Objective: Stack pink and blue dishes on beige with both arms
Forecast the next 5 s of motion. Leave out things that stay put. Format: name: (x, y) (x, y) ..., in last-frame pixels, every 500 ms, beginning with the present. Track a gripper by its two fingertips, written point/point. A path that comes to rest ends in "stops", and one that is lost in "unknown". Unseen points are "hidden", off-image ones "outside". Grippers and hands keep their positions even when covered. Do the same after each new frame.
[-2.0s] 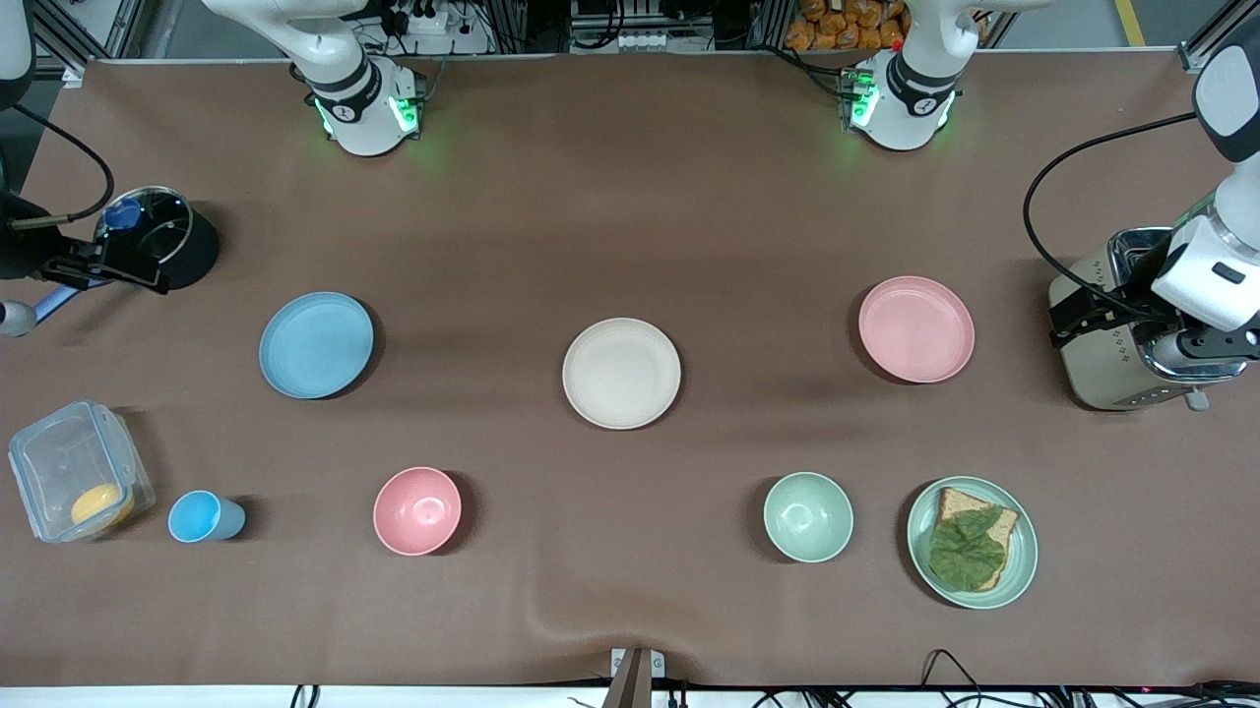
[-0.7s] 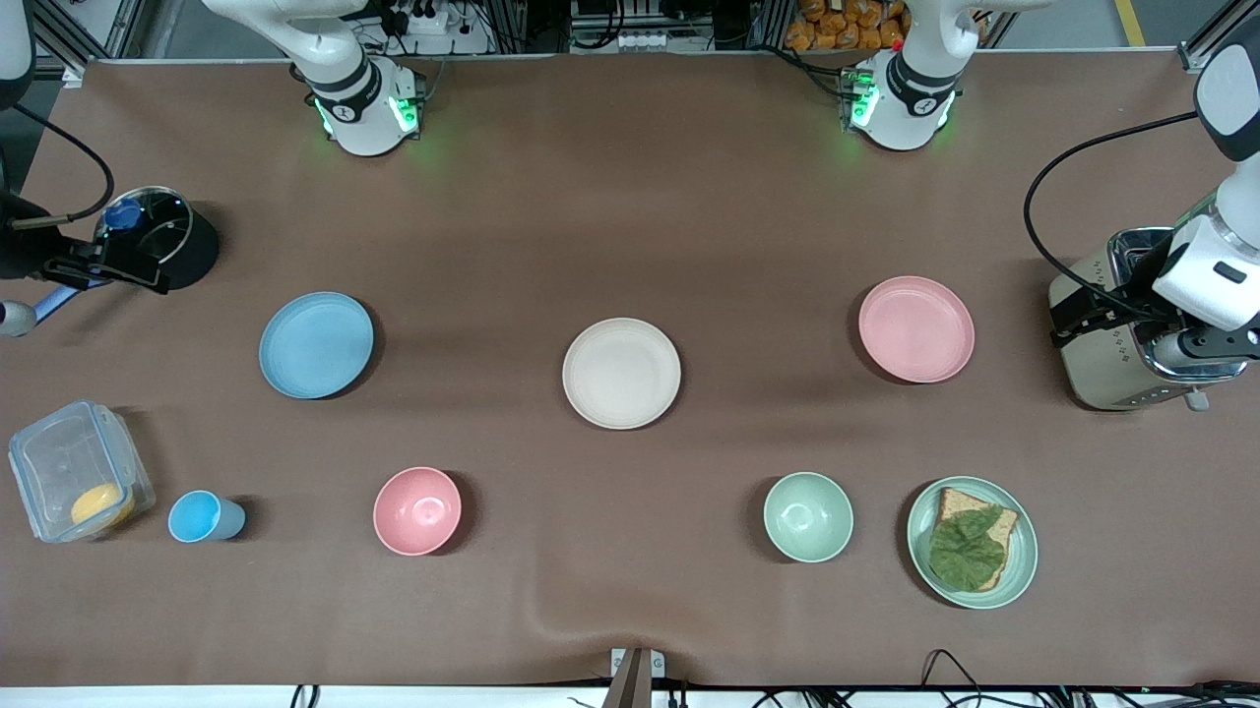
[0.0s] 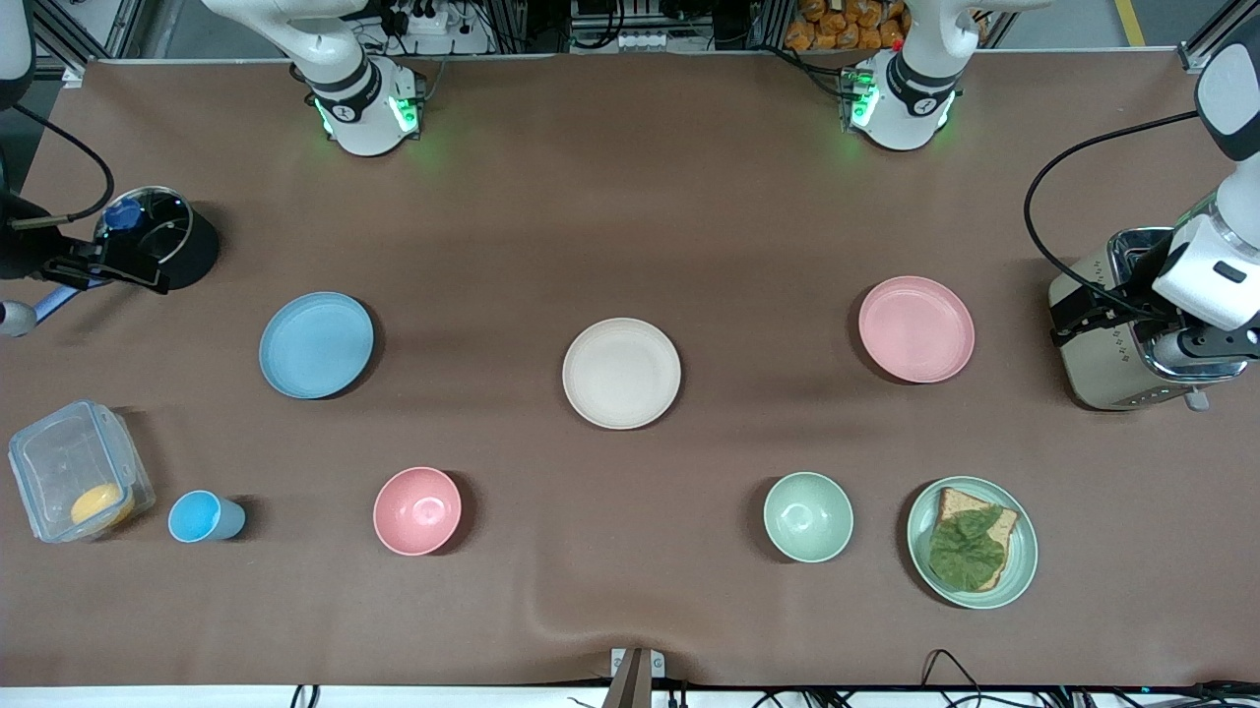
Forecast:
pink plate: (916, 328) (916, 328) (916, 328) (916, 328) (916, 328) (916, 328) (916, 328) (918, 328) (916, 329) (882, 337) (847, 345)
robot's left gripper: (1057, 341)/(1133, 337) (1055, 338)/(1131, 334) (1055, 337)/(1131, 333) (1021, 326)/(1091, 322) (986, 309)/(1045, 302) (959, 312)/(1008, 308) (957, 314)/(998, 312) (955, 320)/(979, 319) (974, 321)/(977, 321) (993, 316)/(995, 316) (923, 337)/(926, 337)
robot's right gripper: (92, 283)/(165, 287) (92, 283)/(165, 287) (92, 283)/(165, 287) (88, 282)/(161, 286) (27, 283)/(88, 283) (112, 320)/(157, 318) (198, 347)/(233, 345) (232, 348)/(264, 344) (253, 349)/(282, 342) (283, 339)/(291, 337) (278, 343)/(278, 342)

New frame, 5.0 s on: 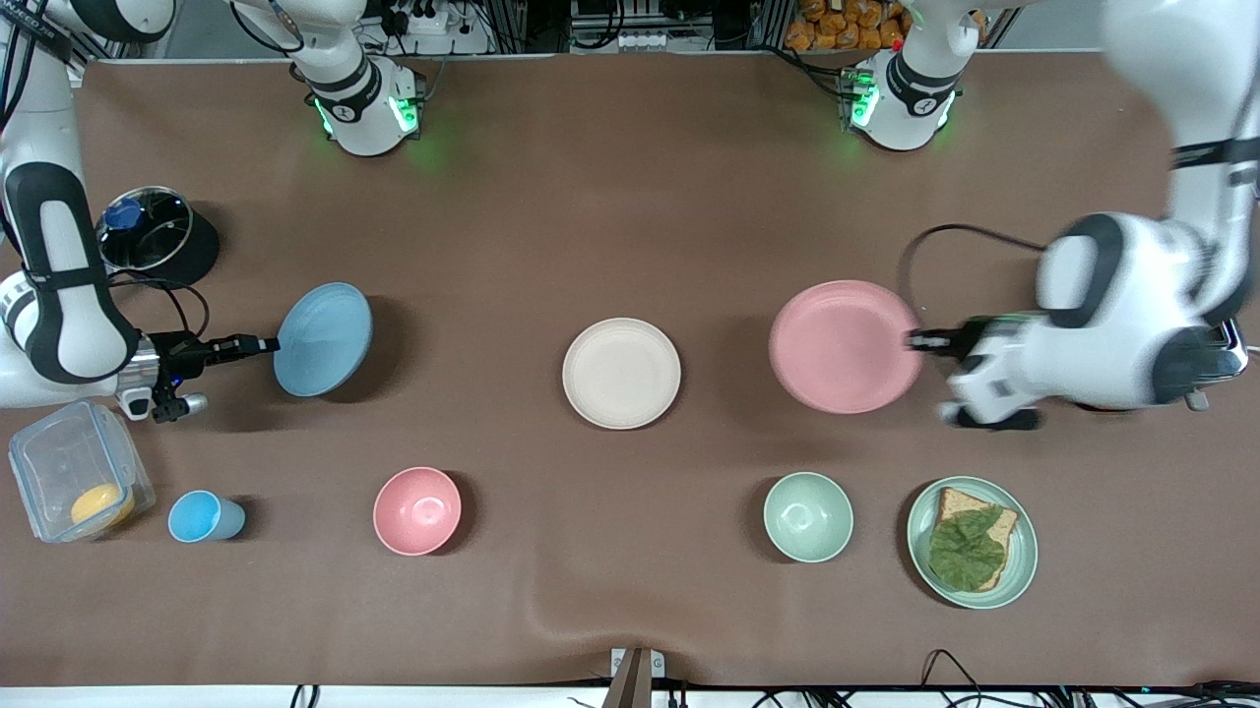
pink plate: (845, 346) (717, 390) (647, 391) (624, 380) (622, 374) (622, 374) (622, 374) (622, 374) hidden hidden hidden
blue plate: (323, 338) (318, 343) (354, 357) (399, 368) (463, 374) (530, 373) (578, 368) (614, 366) (622, 372) stops
robot's left gripper: (907, 339)/(910, 339) (761, 376)/(764, 376) (693, 376)/(695, 376) (667, 355)/(673, 354) (700, 365)/(741, 355) (817, 364)/(881, 361) (939, 377)/(1010, 388) (988, 388)/(1065, 398) (1030, 399)/(1112, 407) (1070, 361)/(1152, 364) (1055, 327)/(1134, 330)
robot's right gripper: (277, 343)/(278, 343) (270, 347)/(270, 346) (296, 359)/(297, 359) (342, 366)/(342, 366) (393, 363)/(393, 363) (498, 354)/(499, 354) (538, 345)/(539, 345) (556, 350)/(557, 350) (565, 355)/(566, 355) (563, 355)/(572, 356) (534, 361)/(578, 370)

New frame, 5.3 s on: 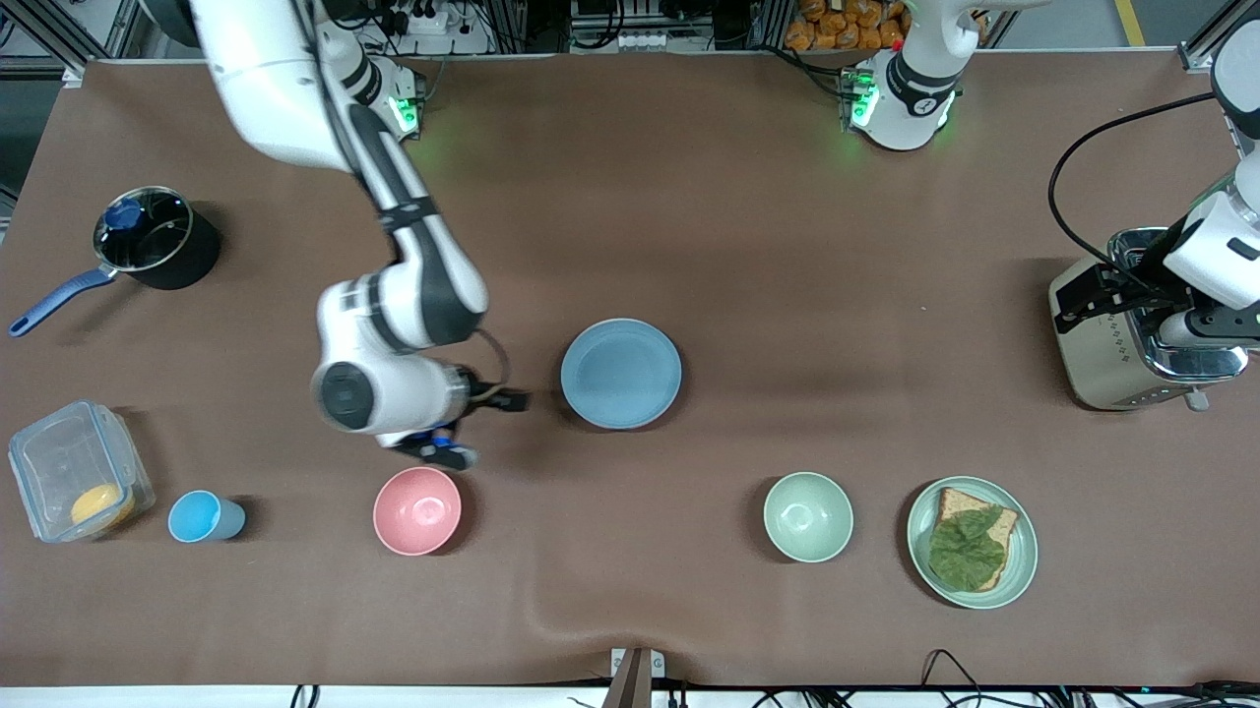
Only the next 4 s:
robot's right gripper: (473, 381)/(523, 395) (326, 400)/(380, 419) (213, 385)/(270, 401) (114, 285)/(184, 298) (108, 261)/(183, 272) (110, 274)/(185, 285) (104, 283)/(179, 294) stops

